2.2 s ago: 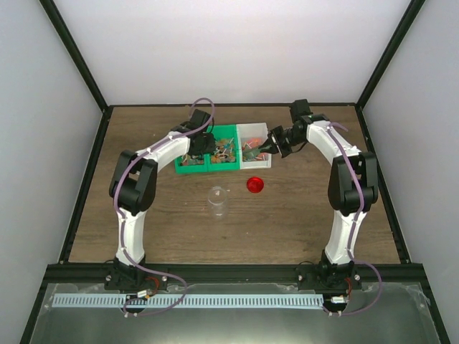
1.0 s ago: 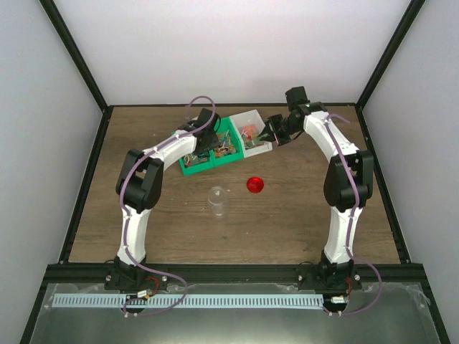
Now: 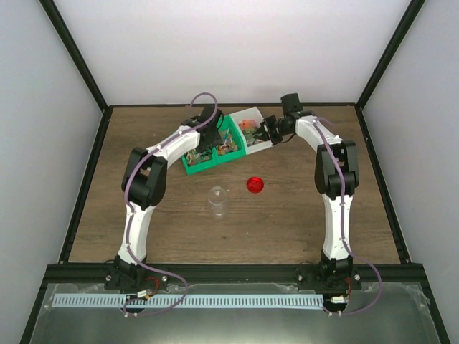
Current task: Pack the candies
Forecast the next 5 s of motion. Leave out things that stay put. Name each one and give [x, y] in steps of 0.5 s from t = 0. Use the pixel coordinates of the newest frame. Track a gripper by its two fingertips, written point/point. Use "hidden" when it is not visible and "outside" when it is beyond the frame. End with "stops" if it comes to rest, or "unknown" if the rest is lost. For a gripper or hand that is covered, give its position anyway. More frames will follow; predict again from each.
translucent green slotted scoop: [254, 135] [255, 134] [256, 134] [257, 136] [257, 135] [256, 134] [255, 131] [256, 132] [257, 134] [261, 137] [263, 137]
robot's right gripper: [254, 136]/[255, 138] [255, 135]/[256, 137] [260, 134]/[261, 136] [262, 135]/[263, 137] [264, 137]/[265, 139] [259, 135]/[261, 137] [258, 132]/[259, 134] [256, 134]/[257, 135] [257, 138]/[258, 140] [262, 144]/[263, 146] [265, 146]/[265, 147]

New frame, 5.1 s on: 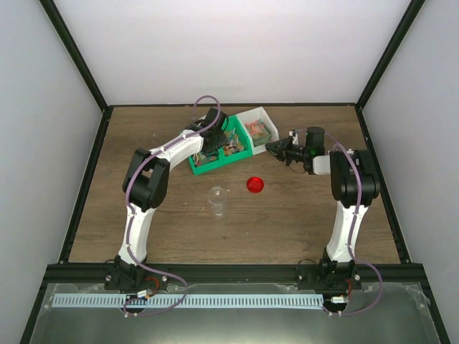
translucent green slotted scoop: [264, 138] [265, 133] [267, 130] [268, 134] [267, 149] [263, 163] [257, 176] [247, 187] [246, 188] stops
pale blue popsicle candy: hidden hidden hidden hidden [252, 147] [247, 161] [240, 174] [228, 187] [227, 189] stops
robot's left gripper: [214, 145]/[220, 142] [216, 145]/[221, 142] [216, 146]/[222, 143] [217, 147]/[224, 143] [219, 143]/[230, 138] [216, 137]/[227, 131] [213, 142]/[224, 137] [211, 142]/[222, 137] [208, 144]/[219, 139] [205, 143]/[216, 138] [204, 145]/[215, 140]
robot's right gripper: [266, 146]/[266, 147] [270, 141]/[270, 142] [272, 138]/[273, 139] [274, 144]/[274, 145] [275, 160]/[275, 161] [275, 177]/[275, 179] [272, 191]/[272, 192] [261, 202]/[262, 203] [259, 202]/[260, 203] stops

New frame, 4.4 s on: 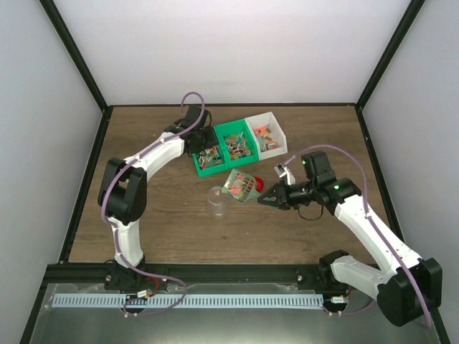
pale blue popsicle candy: [226, 190] [225, 191] [224, 193] [218, 193] [218, 193] [214, 212] [205, 255] stops
pale green popsicle candy: hidden hidden hidden hidden hidden hidden hidden hidden [217, 189] [209, 189] [177, 203]

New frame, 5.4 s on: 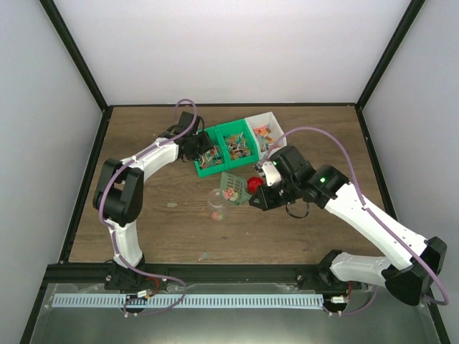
translucent green slotted scoop: [238, 191] [240, 188] [238, 187] [237, 181] [239, 164] [242, 157] [243, 154] [242, 152] [242, 153] [240, 151] [241, 147]
robot's left gripper: [202, 149]/[213, 143] [202, 150]/[212, 144] [202, 149]/[213, 143] [202, 149]/[212, 143] [200, 142]/[211, 136] [189, 144]/[202, 139] [185, 152]/[197, 147] [193, 156]/[195, 155] stops
robot's right gripper: [250, 202]/[252, 202] [251, 200]/[253, 200] [249, 200]/[251, 199] [249, 198]/[251, 197] [256, 155]/[258, 155] [250, 147]/[251, 149] [248, 154]/[249, 156] [246, 149]/[247, 151] [247, 151]/[248, 153] [244, 149]/[245, 151] [243, 146]/[244, 148]

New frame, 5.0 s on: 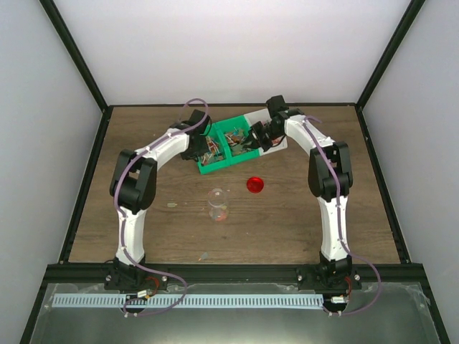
green and white candy bins: [238, 140] [241, 141] [240, 139] [240, 138] [241, 139] [244, 140] [246, 140] [247, 140] stops
translucent green slotted scoop: [241, 147] [244, 150] [243, 146] [243, 144] [245, 146] [250, 147] [253, 147] [255, 146] [253, 146] [252, 146] [256, 143]
robot's left gripper: [195, 154]/[197, 153] [198, 154]/[200, 153] [199, 153]/[201, 153] [200, 153]/[202, 152] [201, 153]/[203, 152] [204, 153]/[206, 152] [206, 153]/[208, 152] [206, 153]/[208, 152] [208, 153]/[210, 152] [209, 154]/[212, 152] [207, 157]/[217, 154]
robot's right gripper: [243, 146]/[244, 148] [246, 151]/[248, 153] [242, 145]/[243, 147] [241, 147]/[242, 148] [245, 154]/[245, 156] [250, 156]/[251, 158] [254, 157]/[255, 158] [259, 157]/[259, 158] stops

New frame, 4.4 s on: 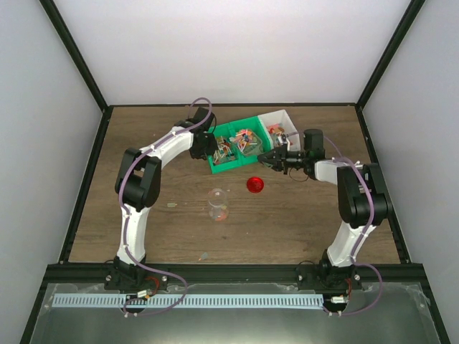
translucent green slotted scoop: [252, 146] [256, 144] [258, 143] [259, 144] [260, 147] [262, 150] [262, 160] [255, 181] [249, 198] [249, 198] [243, 202]
robot's left gripper: [208, 153]/[211, 152] [207, 157]/[217, 154] [206, 153]/[217, 149] [203, 151]/[214, 147] [196, 152]/[208, 148] [193, 150]/[205, 145] [194, 150]/[206, 146] [195, 150]/[207, 146] [193, 159]/[211, 152] [191, 157]/[208, 150] [189, 159]/[206, 152]
robot's right gripper: [259, 158]/[259, 159] [262, 155]/[262, 156] [267, 153]/[267, 154] [270, 155]/[270, 156] [267, 158]/[267, 160] [272, 162]/[272, 163] [274, 173]/[274, 174] [270, 197]/[270, 198] [261, 214]/[262, 215] [260, 212]/[261, 212] [256, 216]/[257, 217]

